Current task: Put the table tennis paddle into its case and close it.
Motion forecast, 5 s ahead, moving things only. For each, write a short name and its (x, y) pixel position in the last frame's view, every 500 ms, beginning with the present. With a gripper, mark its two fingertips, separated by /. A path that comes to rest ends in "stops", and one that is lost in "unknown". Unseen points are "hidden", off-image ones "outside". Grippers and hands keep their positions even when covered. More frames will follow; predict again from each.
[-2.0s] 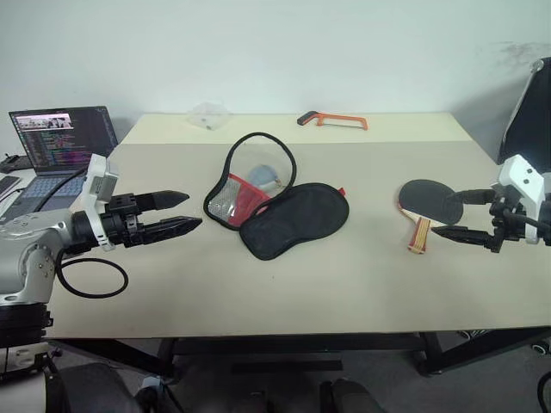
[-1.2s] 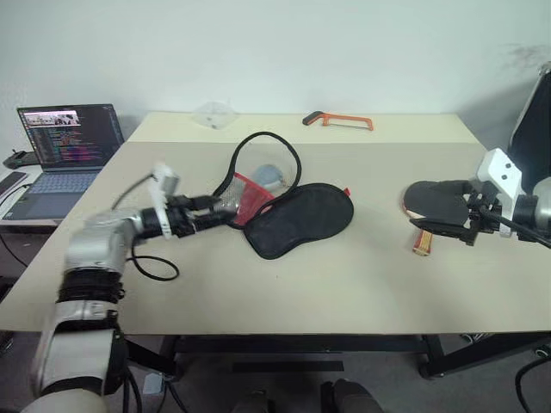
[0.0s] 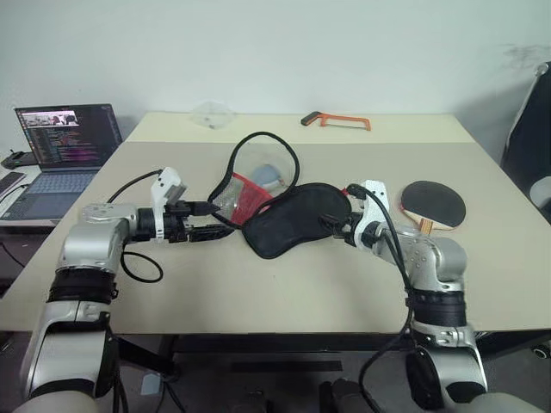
table tennis paddle: (432, 210) (424, 208) (420, 206) (420, 206) (420, 206) (420, 206) (420, 206) (421, 207) (424, 207) (419, 208) (415, 206)
black and red paddle case: (280, 200) (272, 201) (269, 200) (284, 200) (290, 201) stops
blue and white plush keychain: (265, 177) (258, 178) (255, 178) (256, 178) (257, 178) (257, 179) (257, 179) (259, 179) (261, 179) (258, 181) (254, 182)
left gripper: (220, 207)/(235, 229) (216, 220)/(232, 242) (210, 220)/(227, 243) (210, 219)/(227, 241) (211, 219)/(228, 241) (213, 221)/(231, 242) (216, 223)/(233, 243) (217, 223)/(234, 244) (217, 225)/(233, 247) stops
right gripper: (337, 212)/(319, 219) (339, 215)/(330, 219) (318, 215)/(310, 221) (336, 202)/(330, 213) (345, 194)/(339, 208) (346, 185)/(339, 196) (347, 176)/(339, 184) (348, 189)/(337, 199) (337, 222)/(326, 228) stops

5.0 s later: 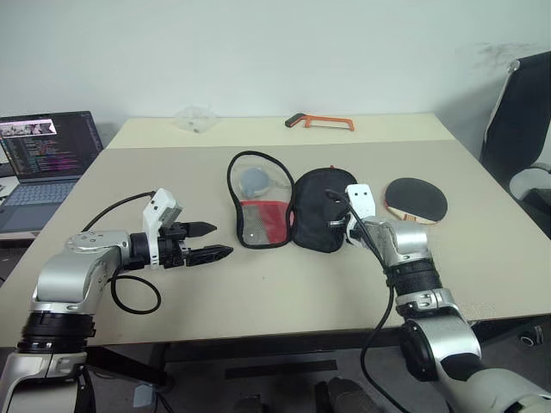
table tennis paddle: (415, 206) (417, 206) (419, 206) (424, 207) (423, 206) (421, 205) (367, 157) (321, 162) (330, 181) (331, 188) (333, 189)
black and red paddle case: (293, 204) (297, 202) (302, 200) (307, 201) (307, 201) (307, 201) (300, 201) (303, 200) stops
left gripper: (217, 227)/(233, 249) (217, 228)/(234, 250) (218, 230)/(234, 251) (227, 225)/(241, 249) (231, 221)/(243, 245) (234, 220)/(246, 245) (233, 221)/(245, 245) (232, 224)/(245, 248) (231, 228)/(244, 251) (230, 228)/(243, 252) (229, 223)/(244, 246)
right gripper: (334, 219)/(327, 224) (343, 208)/(337, 213) (352, 197)/(346, 203) (417, 163)/(394, 166) (427, 197)/(408, 200) (416, 212)/(402, 214) (377, 178)/(365, 185) (343, 184)/(331, 189) (348, 197)/(335, 202) (351, 204)/(335, 208) (357, 203)/(337, 215)

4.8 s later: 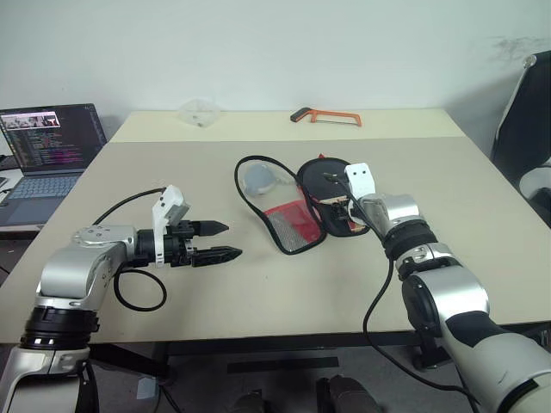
table tennis paddle: (331, 188) (334, 190) (336, 191) (337, 190) (339, 190) (346, 189) (341, 189) (331, 188) (324, 188) (315, 188) (313, 198)
black and red paddle case: (307, 200) (308, 202) (311, 202) (323, 199) (335, 196) (347, 195) (342, 195) (332, 194) (325, 194) (316, 194) (313, 205)
blue and white plush keychain: (260, 178) (262, 180) (263, 181) hidden hidden (272, 178) (268, 180) (259, 181) (252, 182) (243, 182) (246, 182)
left gripper: (229, 227)/(243, 251) (228, 216)/(245, 238) (238, 206)/(255, 225) (258, 187)/(271, 200) (279, 168)/(287, 174) (257, 166)/(275, 183) (234, 194)/(256, 218) (243, 197)/(264, 221) (252, 192)/(274, 219) (255, 194)/(275, 219) (255, 196)/(276, 222)
right gripper: (353, 203)/(332, 207) (363, 204)/(345, 226) (365, 201)/(347, 232) (373, 190)/(351, 214) (381, 178)/(356, 195) (382, 185)/(375, 190) (375, 205)/(372, 212) (350, 202)/(352, 212) (341, 200)/(343, 209) (333, 198)/(336, 207) (328, 212)/(329, 222)

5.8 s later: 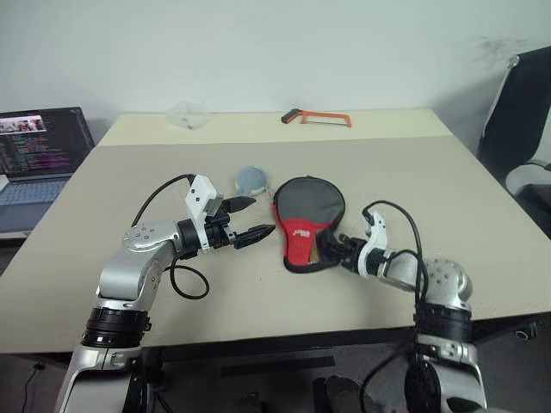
table tennis paddle: (310, 213) (310, 232) (308, 248) (308, 260) (311, 260) (314, 260) stops
black and red paddle case: (309, 221) (309, 243) (307, 260) (307, 273) (310, 273) (313, 273) stops
blue and white plush keychain: (251, 181) (256, 187) (260, 194) (263, 200) (267, 199) (272, 199) (275, 199) (271, 201) (267, 197) (277, 183) (309, 174)
left gripper: (256, 200)/(276, 226) (260, 202)/(278, 229) (263, 204)/(281, 231) (265, 206)/(282, 233) (269, 199)/(285, 222) (273, 193)/(289, 212) (273, 188)/(289, 205) (264, 188)/(281, 211) (259, 187)/(275, 204) (270, 178)/(284, 187) (300, 174)/(312, 178)
right gripper: (319, 234)/(319, 245) (317, 261)/(318, 272) (314, 283)/(315, 293) (307, 300)/(308, 310) (303, 281)/(299, 291) (300, 262)/(290, 272) (297, 247)/(283, 257) stops

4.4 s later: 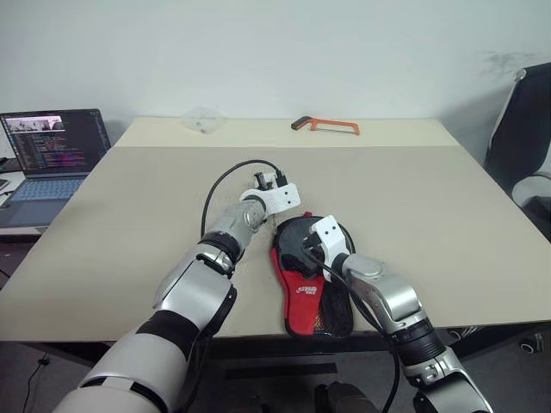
blue and white plush keychain: (271, 185) (302, 176) (320, 168) (336, 173) (343, 210) (347, 213) (350, 210) (350, 209) (347, 212) (379, 207) (419, 225)
left gripper: (264, 179)/(278, 189) (294, 175)/(307, 180) (311, 169)/(323, 172) (322, 171)/(335, 176) (323, 199)/(337, 216) (304, 199)/(314, 225) (288, 213)/(295, 240) (309, 243)/(325, 269) (306, 245)/(324, 271) (309, 246)/(327, 272) (311, 249)/(329, 274)
right gripper: (294, 250)/(281, 259) (296, 250)/(282, 259) (297, 250)/(283, 259) (299, 250)/(286, 260) (295, 257)/(282, 268) (301, 257)/(287, 271) (334, 210)/(315, 237) (372, 179)/(351, 182) (351, 203)/(333, 206) (379, 200)/(364, 205) (417, 218)/(406, 231)

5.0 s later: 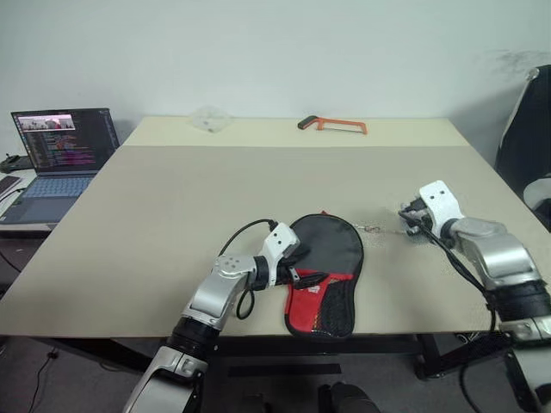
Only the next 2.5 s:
blue and white plush keychain: (419, 225) (412, 274) (403, 336) (389, 379) (388, 353) (385, 389)
left gripper: (311, 249)/(329, 274) (315, 250)/(332, 276) (316, 247)/(333, 274) (314, 249)/(329, 277) (294, 249)/(303, 278) (241, 211)/(246, 244)
right gripper: (417, 218)/(406, 231) (417, 268)/(409, 281) (412, 331)/(405, 349) (397, 370)/(391, 391) (399, 318)/(393, 344) (399, 267)/(404, 311)

